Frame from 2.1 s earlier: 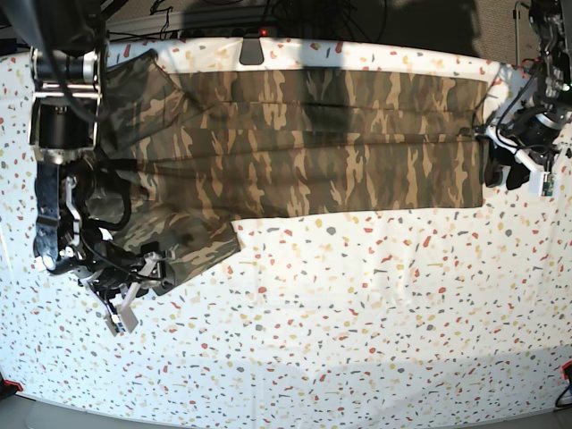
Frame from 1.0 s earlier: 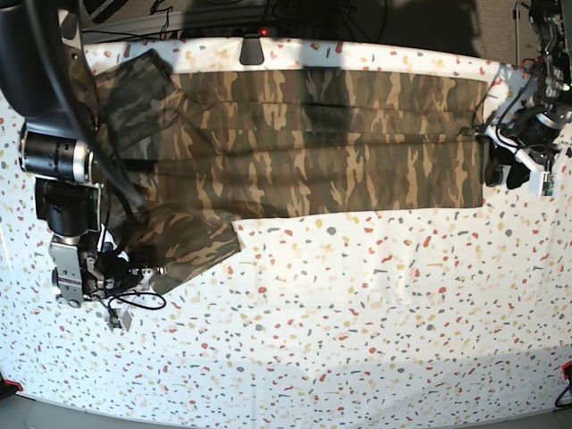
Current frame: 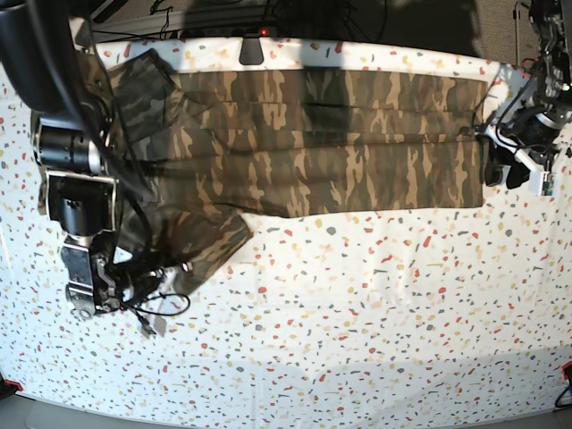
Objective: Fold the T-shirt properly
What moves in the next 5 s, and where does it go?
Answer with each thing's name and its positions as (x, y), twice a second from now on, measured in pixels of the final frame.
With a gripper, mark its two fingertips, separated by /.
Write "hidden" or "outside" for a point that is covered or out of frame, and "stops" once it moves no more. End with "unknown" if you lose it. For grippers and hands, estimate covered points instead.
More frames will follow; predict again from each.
camouflage T-shirt: (251, 150) (252, 146) (254, 143) (255, 141) (256, 140) (256, 140) (256, 140) (256, 140) (256, 140) (260, 144) (303, 143)
robot's left gripper: (504, 183)/(486, 180) (504, 183)/(486, 179) (504, 183)/(486, 179) (504, 183)/(486, 180) (504, 183)/(486, 180) (504, 183)/(487, 180) (504, 158)/(483, 154) (491, 129)/(477, 129) (458, 141)/(445, 142) (458, 157)/(456, 157) (513, 165)/(512, 165)
robot's right gripper: (188, 282)/(187, 283) (203, 240)/(201, 241) (229, 177)/(227, 179) (233, 137)/(231, 138) (218, 122)/(217, 123) (236, 110)/(217, 129) (243, 152)/(222, 176) (234, 160)/(212, 183) (236, 164)/(214, 187) (235, 162)/(213, 185) (273, 167)/(251, 189)

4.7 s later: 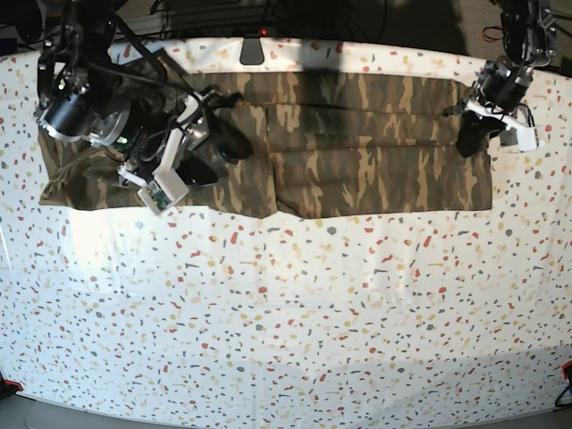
camouflage T-shirt: (263, 143) (329, 143) (339, 143) (310, 142) (297, 142) (294, 141) (294, 141) (294, 141) (294, 141) (285, 143) (276, 145)
robot's left gripper: (470, 153)/(468, 153) (539, 173)/(537, 173) (519, 174)/(517, 174) (420, 168)/(418, 167) (354, 166)/(352, 165) (352, 172)/(326, 162) (409, 189)/(382, 180) (432, 186)/(405, 180) (415, 170)/(389, 162) (415, 171)/(389, 163) (434, 162)/(408, 154)
robot's right gripper: (248, 160)/(227, 184) (286, 173)/(262, 193) (283, 174)/(258, 194) (279, 175)/(255, 195) (279, 175)/(255, 195) (279, 175)/(255, 195) (213, 165)/(190, 183) (143, 168)/(125, 175) (164, 166)/(148, 171) (185, 154)/(177, 157) (151, 170)/(151, 171)

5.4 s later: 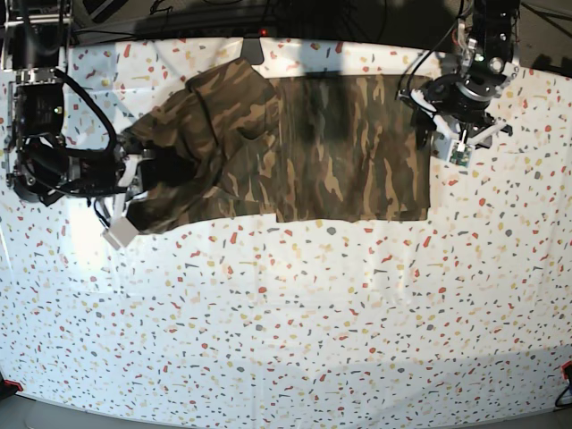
camouflage T-shirt: (288, 148) (329, 156) (344, 154) (360, 152) (375, 150) (389, 149) (393, 147) (393, 147) (390, 148) stops
robot's left gripper: (444, 150)/(419, 141) (442, 151)/(417, 143) (439, 151)/(414, 143) (433, 149)/(408, 140) (477, 148)/(452, 140) (530, 159)/(504, 156) (528, 160)/(502, 157) (527, 157)/(501, 154) (527, 157)/(501, 154) (499, 164)/(476, 163) (454, 138)/(438, 137)
robot's right gripper: (196, 187)/(195, 188) (305, 198)/(304, 199) (410, 188)/(409, 189) (449, 169)/(448, 170) (467, 177)/(459, 187) (500, 180)/(494, 193) (477, 166)/(466, 187) (507, 116)/(500, 140) (527, 158)/(524, 189) (448, 248)/(435, 275) (374, 218)/(373, 219)

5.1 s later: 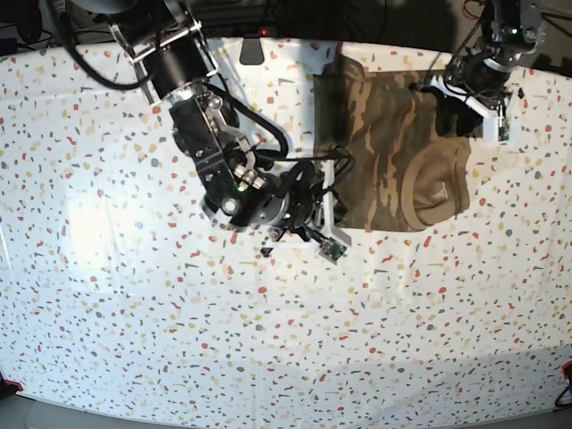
camouflage T-shirt: (389, 148) (389, 147) (389, 146) (389, 146) (389, 146) (389, 146) (389, 146) (389, 146) (387, 149) (386, 173) (383, 184)
robot's left gripper: (453, 125)/(438, 124) (454, 140)/(442, 140) (459, 143)/(444, 141) (510, 106)/(495, 106) (494, 102)/(484, 104) (483, 127)/(474, 129) (482, 125)/(472, 126) (483, 81)/(478, 81) (431, 90)/(426, 90) (430, 157)/(425, 156) (415, 206)/(410, 205)
robot's right gripper: (363, 212)/(363, 213) (330, 195)/(329, 196) (311, 150)/(310, 151) (273, 230)/(272, 231) (301, 265)/(300, 266) (332, 232)/(331, 233) (337, 201)/(336, 202) (338, 202)/(337, 203) (337, 203)/(337, 203) (327, 185)/(327, 186) (356, 151)/(356, 152)

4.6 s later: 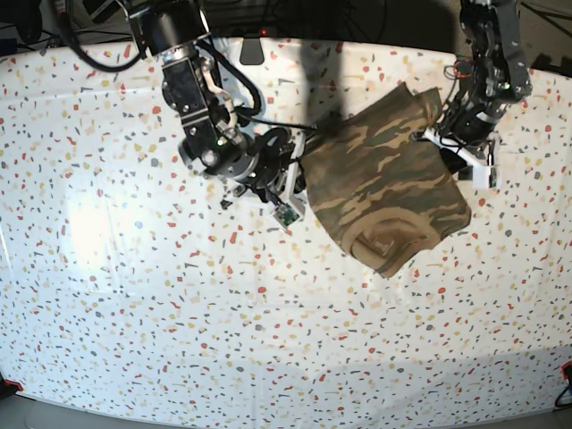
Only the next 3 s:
camouflage T-shirt: (386, 179) (382, 185) stops
robot's left gripper: (428, 170)/(424, 170) (423, 205)/(418, 205) (481, 226)/(476, 225) (468, 119)/(467, 119) (456, 13)/(456, 13) outside outside
robot's right gripper: (331, 175)/(330, 176) (352, 155)/(351, 156) (316, 168)/(315, 169) (275, 98)/(274, 99) outside outside outside

